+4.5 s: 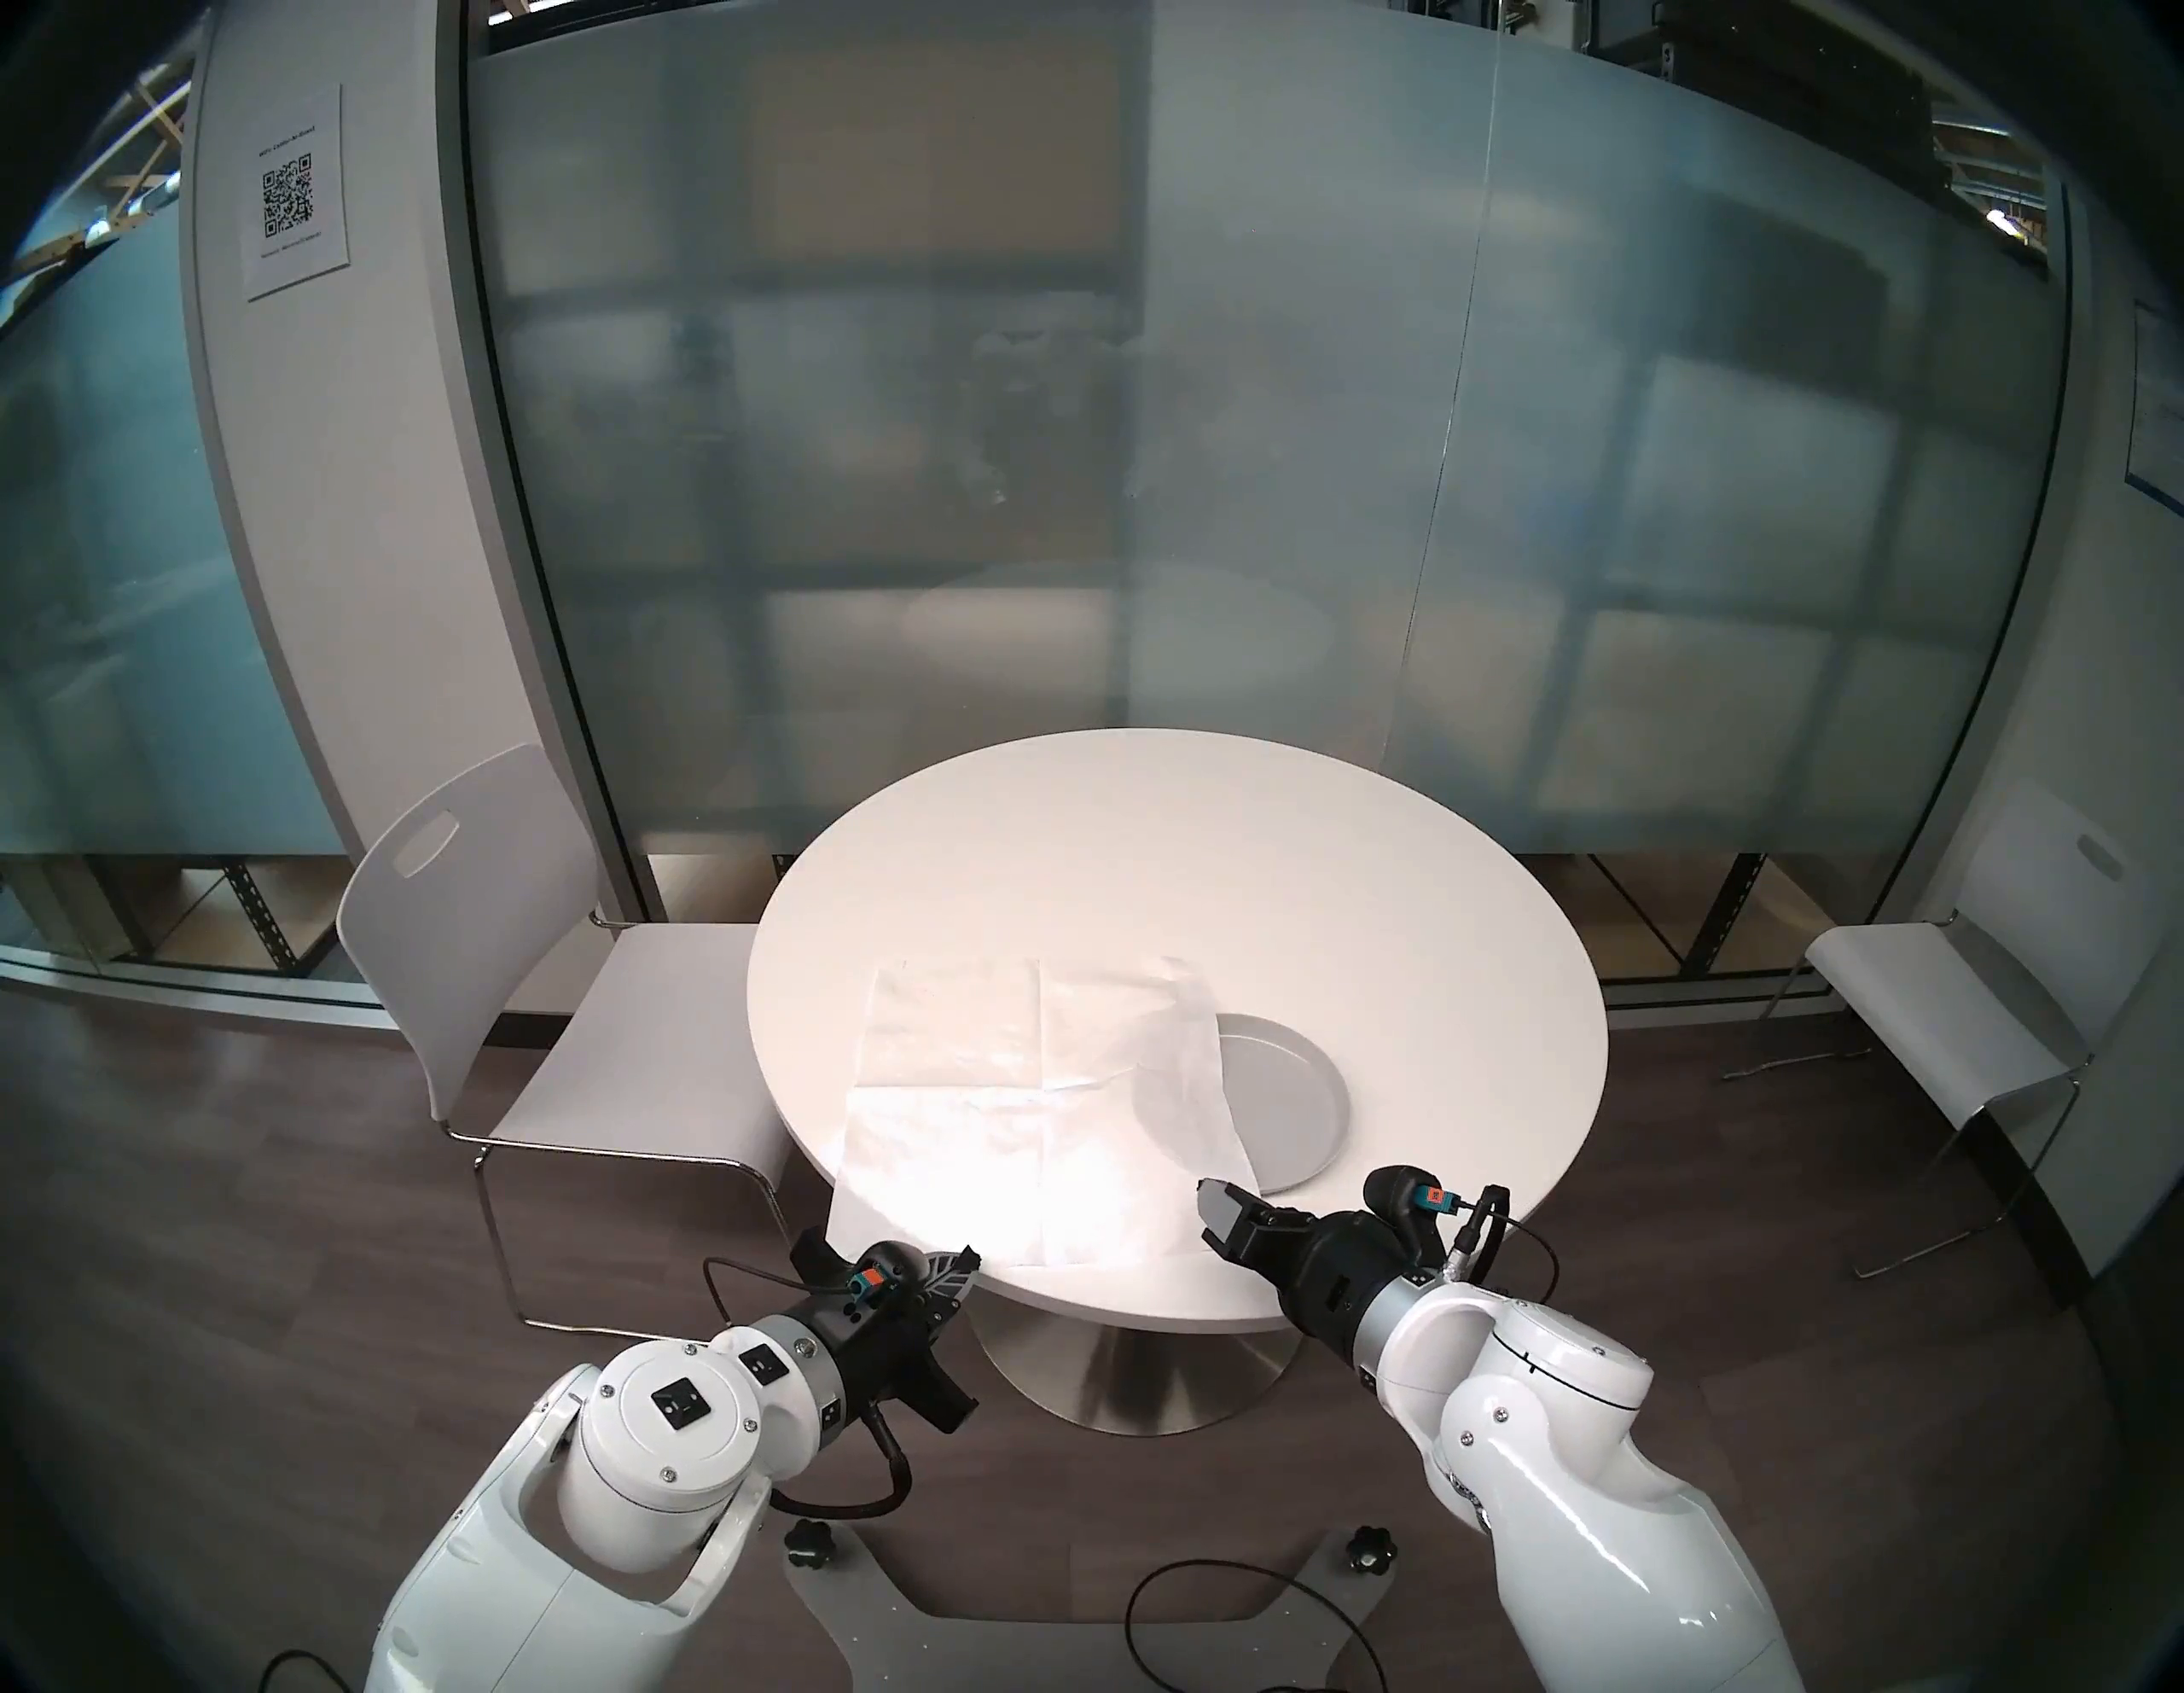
white napkin: (1044, 1109) (1044, 1109) (1034, 1109) (1048, 1106) (1068, 1116) (1078, 1116) (1074, 1118) (1050, 1122) (1023, 1123) (999, 1123) (979, 1125)
robot's right gripper: (1275, 1214)/(1200, 1186) (1255, 1210)/(1198, 1190) (1233, 1205)/(1204, 1194) (1253, 1163)/(1241, 1158) (1285, 1170)/(1274, 1165) (1299, 1169)/(1289, 1165) (1286, 1147)/(1276, 1142) (1197, 1121)/(1185, 1118) (1096, 1140)/(1085, 1139) (1041, 1180)/(1029, 1179) (1023, 1174)/(1009, 1173)

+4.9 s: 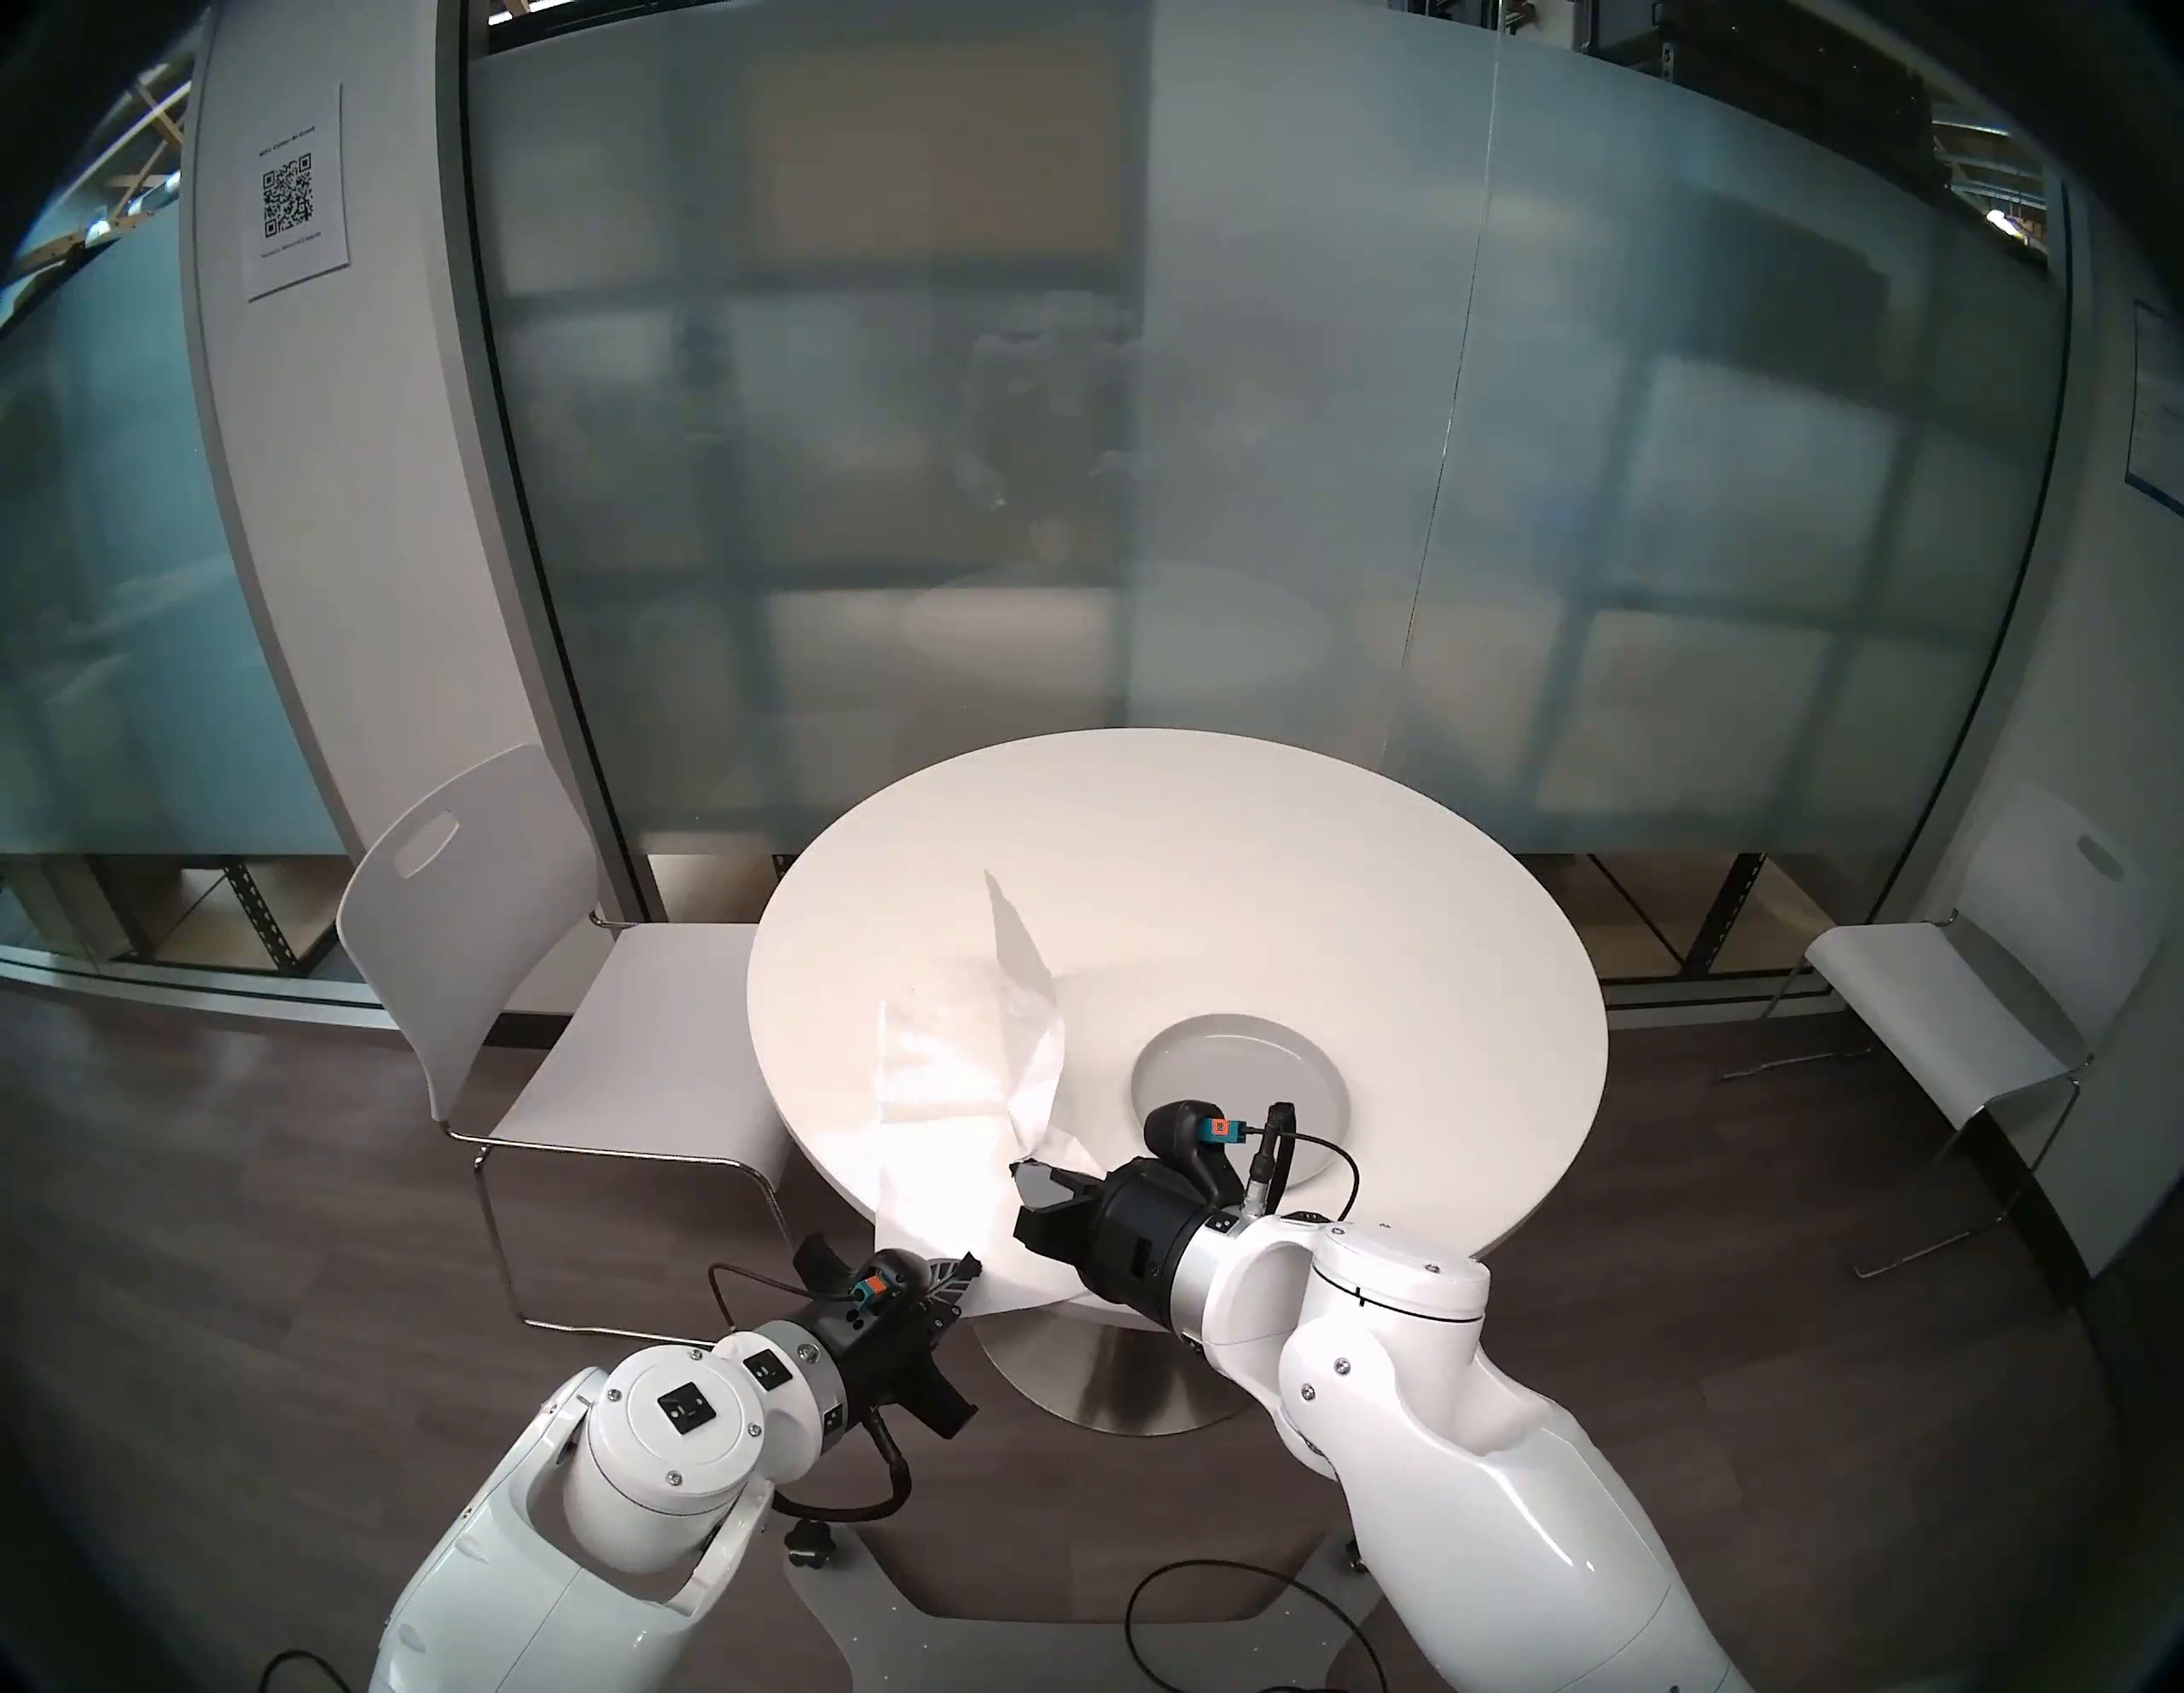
robot's left gripper: (976, 1261)/(979, 1264) (976, 1259)/(978, 1262) (975, 1258)/(978, 1261) (959, 1250)/(962, 1253) (925, 1254)/(927, 1257) (860, 1264)/(863, 1267) (920, 1228)/(924, 1231) (979, 1203)/(995, 1219) (1023, 1160)/(1047, 1186) (965, 1108)/(1049, 1188) (962, 1109)/(1047, 1187)
robot's right gripper: (1023, 1174)/(1011, 1173) (1049, 1173)/(961, 1168) (1114, 1132)/(1027, 1121) (1221, 1152)/(1142, 1131) (1256, 1150)/(1181, 1126) (1275, 1139)/(1203, 1112) (1304, 1151)/(1233, 1122) (1323, 1177)/(1253, 1148) stops

